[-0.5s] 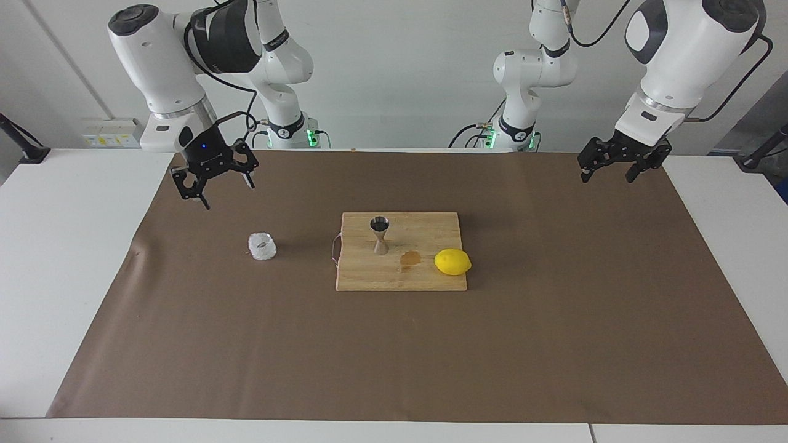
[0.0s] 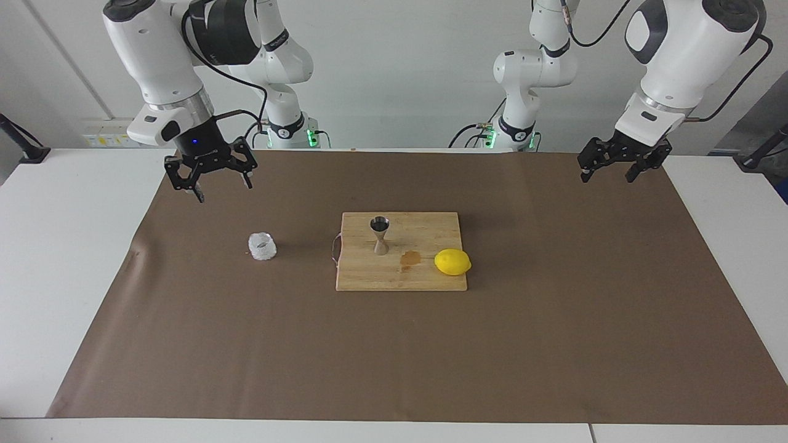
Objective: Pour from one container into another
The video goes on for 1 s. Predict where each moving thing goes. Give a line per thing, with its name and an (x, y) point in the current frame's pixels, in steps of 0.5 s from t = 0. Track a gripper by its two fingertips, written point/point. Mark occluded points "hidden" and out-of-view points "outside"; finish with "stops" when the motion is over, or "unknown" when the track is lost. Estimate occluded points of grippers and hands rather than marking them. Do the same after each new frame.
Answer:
robot's right gripper: (189, 185)/(236, 181) (193, 170)/(237, 170) (195, 168)/(239, 170)

